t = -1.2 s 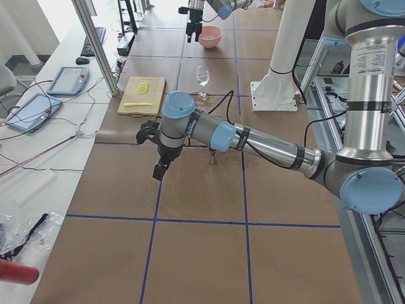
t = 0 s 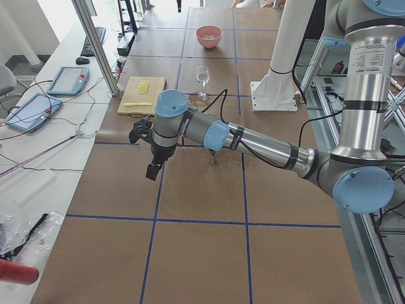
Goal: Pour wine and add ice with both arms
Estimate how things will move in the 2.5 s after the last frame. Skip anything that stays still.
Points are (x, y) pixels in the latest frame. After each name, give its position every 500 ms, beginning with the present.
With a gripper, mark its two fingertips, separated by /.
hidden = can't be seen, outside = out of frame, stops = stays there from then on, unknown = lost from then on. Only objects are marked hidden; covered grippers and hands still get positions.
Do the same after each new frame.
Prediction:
robot's left gripper: (153, 179)/(165, 161) (155, 182)/(166, 164) (159, 184)/(171, 166) (161, 185)/(172, 166) (166, 182)/(177, 163) (167, 179)/(178, 160)

